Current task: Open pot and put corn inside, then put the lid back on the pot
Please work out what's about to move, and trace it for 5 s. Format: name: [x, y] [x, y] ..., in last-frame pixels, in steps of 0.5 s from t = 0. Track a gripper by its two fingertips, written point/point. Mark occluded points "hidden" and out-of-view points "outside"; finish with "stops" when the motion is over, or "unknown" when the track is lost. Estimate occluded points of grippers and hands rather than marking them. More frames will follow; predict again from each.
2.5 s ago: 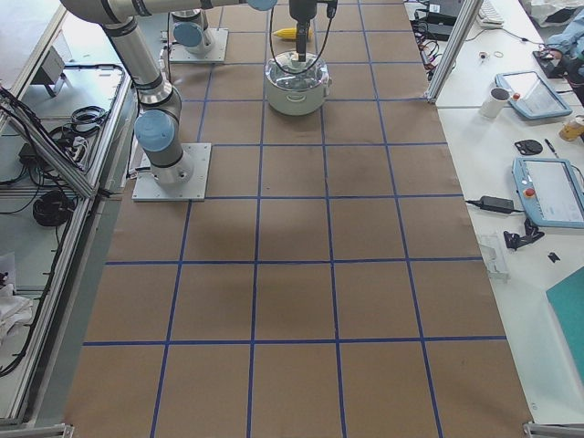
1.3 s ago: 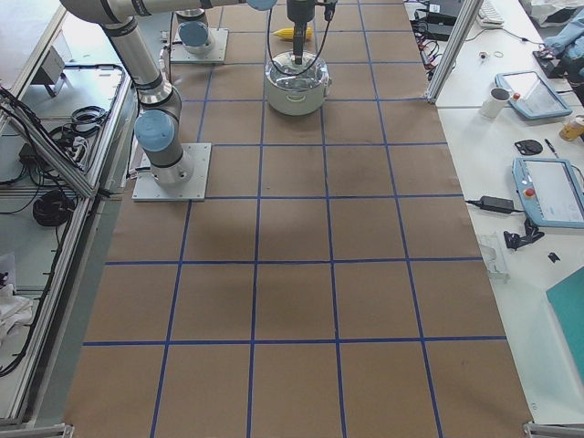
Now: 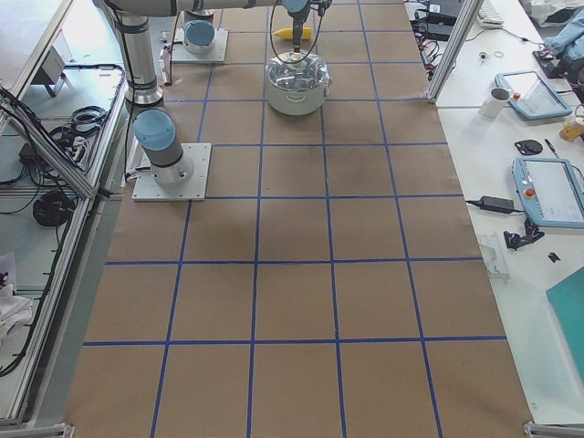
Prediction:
glass pot lid: [297, 70] [297, 70] [297, 70] [297, 70] [297, 70] [297, 70] [297, 70] [297, 70] [299, 66] [305, 59] [306, 65]
yellow corn cob: [292, 34] [292, 34] [292, 34] [292, 34] hidden hidden hidden hidden hidden [295, 16] [294, 24]
robot's left gripper: [298, 20]/[297, 29] [300, 29]/[300, 38] [300, 31]/[300, 40] [299, 31]/[300, 39] [295, 23]/[295, 27] [297, 6]/[297, 10] [302, 4]/[303, 8] [303, 7]/[304, 11] [303, 7]/[304, 11] [303, 9]/[304, 13] [305, 19]/[306, 22]
robot's right gripper: [299, 39]/[297, 53] [296, 48]/[295, 62] [295, 56]/[294, 68] [296, 60]/[295, 68] [298, 59]/[298, 68] [301, 59]/[300, 67] [300, 60]/[299, 68] [300, 60]/[299, 67] [303, 54]/[302, 62] [306, 47]/[305, 56] [309, 56]/[309, 65]

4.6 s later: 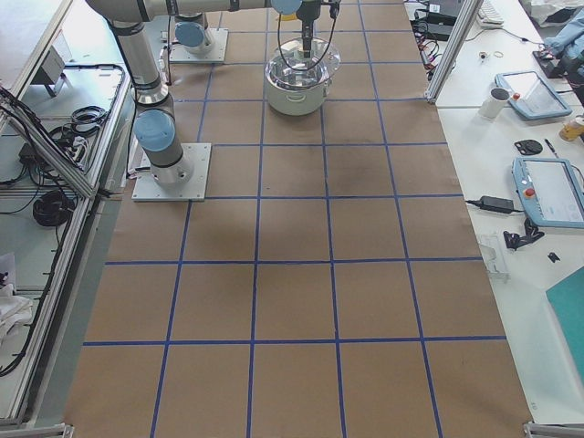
glass pot lid: [307, 58] [306, 67] [306, 73] [306, 73] [303, 72] [300, 71] [298, 71] [296, 68] [297, 65] stops
yellow corn cob: [295, 16] [294, 26] [292, 38] [285, 52] [290, 63] [297, 74] [298, 82] stops
robot's left gripper: [304, 10]/[305, 14] [305, 21]/[307, 25] [301, 34]/[302, 37] [297, 51]/[297, 55] [297, 62]/[297, 65] [301, 61]/[300, 67] [313, 36]/[311, 47] outside/[328, 11] outside outside outside/[316, 2]
robot's right gripper: [308, 48]/[307, 57] [309, 58]/[309, 67] [308, 59]/[308, 68] [308, 60]/[308, 69] [305, 58]/[305, 67] [303, 57]/[303, 67] [303, 58]/[303, 67] [301, 59]/[301, 68] [301, 49]/[301, 56] [303, 50]/[303, 57] [303, 53]/[303, 61]

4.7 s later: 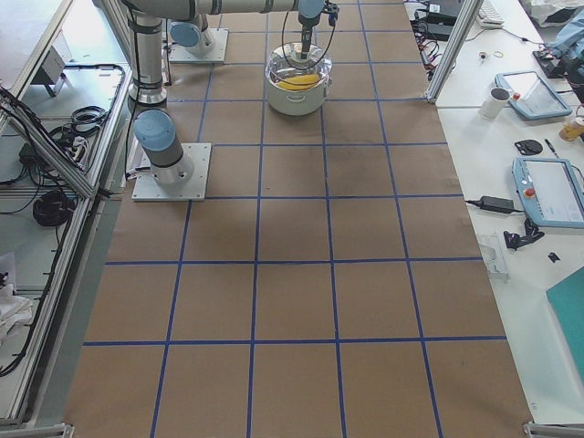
robot's right gripper: [304, 52]/[304, 59] [302, 55]/[301, 63] [300, 57]/[300, 64] [302, 56]/[301, 64] [302, 57]/[301, 64] [301, 58]/[301, 65] [302, 57]/[301, 67] [302, 50]/[301, 62] [303, 43]/[301, 57] [307, 38]/[305, 53] [313, 46]/[311, 63]

